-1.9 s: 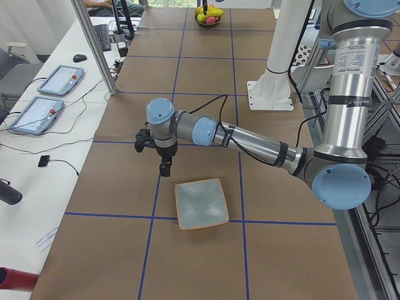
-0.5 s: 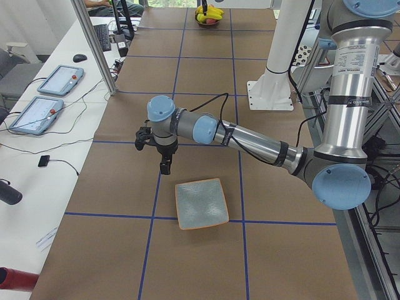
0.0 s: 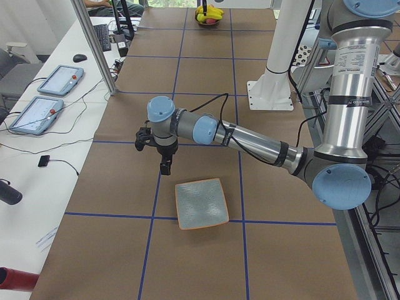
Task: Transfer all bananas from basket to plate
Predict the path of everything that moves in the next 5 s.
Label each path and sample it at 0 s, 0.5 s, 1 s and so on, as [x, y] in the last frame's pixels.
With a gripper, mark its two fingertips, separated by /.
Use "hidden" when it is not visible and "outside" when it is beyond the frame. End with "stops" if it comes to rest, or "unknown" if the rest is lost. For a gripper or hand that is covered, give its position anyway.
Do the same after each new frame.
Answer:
long yellow banana: [209, 16] [209, 15] [209, 15] [208, 14] [207, 14] [202, 12] [195, 18] [188, 32] [186, 42] [188, 51] [190, 59]
robot's left gripper: [168, 174]/[173, 155] [169, 173]/[173, 154] [169, 171]/[174, 152] [169, 171]/[174, 152] [169, 171]/[174, 152] [166, 165]/[170, 146] [163, 138]/[166, 121] [170, 108]/[172, 92] [176, 90]/[178, 74] [182, 76]/[186, 61] [190, 69]/[193, 54]
robot's right gripper: [206, 15]/[205, 12] [206, 16]/[205, 13] [206, 16]/[205, 13] [204, 16]/[204, 14] [203, 13]/[202, 11] [197, 9]/[197, 8] [189, 12]/[189, 11] [179, 28]/[179, 27] [179, 45]/[180, 43] [183, 57]/[183, 55] [183, 58]/[184, 58]

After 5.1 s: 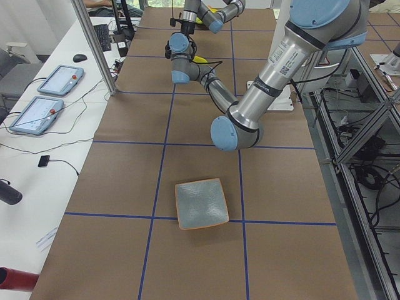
long yellow banana: [190, 60] [190, 60] [189, 60] [189, 67] [189, 76] [190, 88] [191, 134] [198, 172] [197, 187] [194, 200] [197, 201]
robot's left gripper: [190, 69]/[194, 54] [193, 67]/[197, 52] [195, 65]/[198, 52] [197, 61]/[198, 55] [196, 63]/[197, 56] [195, 90]/[196, 83] [201, 134]/[200, 127] [207, 174]/[206, 167] [207, 197]/[207, 190] [202, 203]/[202, 195] [203, 208]/[203, 199]
robot's right gripper: [183, 58]/[184, 58] [182, 56]/[183, 56] [182, 56]/[183, 56] [182, 55]/[183, 56] [184, 45]/[185, 47] [184, 39]/[187, 41] stops

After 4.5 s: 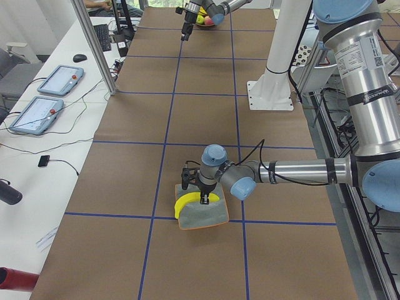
robot's left gripper: [202, 203]/[202, 195] [203, 208]/[203, 199] [203, 204]/[204, 187] [195, 189]/[197, 170] [190, 184]/[193, 166] [189, 182]/[191, 164] [188, 180]/[190, 162] [188, 179]/[190, 161] stops
robot's right gripper: [182, 41]/[186, 41] [183, 40]/[186, 40] [182, 37]/[186, 37] [187, 24]/[190, 23] [202, 16]/[203, 11] [207, 12]/[208, 6] [203, 11]/[204, 3] [200, 15]/[201, 7] [202, 17]/[203, 9] stops

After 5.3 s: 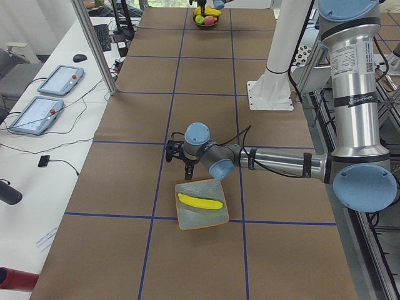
curved yellow banana: [209, 11] [207, 3] [202, 11] [195, 28] [189, 42] [192, 49] [195, 53] [196, 53] stops
robot's left gripper: [187, 177]/[189, 159] [187, 177]/[189, 159] [184, 171]/[187, 154] [171, 138]/[171, 121] [179, 96]/[180, 80] [188, 78]/[192, 63] [199, 67]/[203, 52] [202, 65]/[207, 50] [203, 62]/[207, 48] [204, 59]/[208, 46] [205, 57]/[208, 47]
robot's right gripper: [204, 15]/[204, 11] [204, 8]/[204, 4] [195, 4]/[195, 0] [186, 22]/[187, 19] [184, 44]/[185, 42] [187, 52]/[188, 50] [188, 53]/[189, 52] [190, 53]/[192, 52] stops

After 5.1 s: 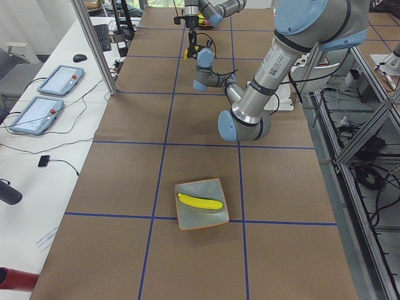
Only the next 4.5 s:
curved yellow banana: [198, 51] [196, 56] [194, 60] [187, 92] [178, 131] [179, 152] [182, 171] [185, 187] [190, 185] [195, 189]
robot's left gripper: [205, 57]/[208, 47] [205, 54]/[207, 48] [204, 59]/[206, 53] [196, 90]/[198, 84] [188, 135]/[191, 128] [186, 170]/[189, 164] [188, 184]/[191, 178] [194, 192]/[197, 186] [199, 191]/[203, 185] [204, 195]/[207, 190]
robot's right gripper: [193, 52]/[194, 52] [193, 52]/[194, 52] [187, 40]/[190, 40] [182, 33]/[186, 34] [180, 33]/[184, 33] [179, 34]/[183, 34] [179, 37]/[184, 36] [180, 38]/[184, 37] stops

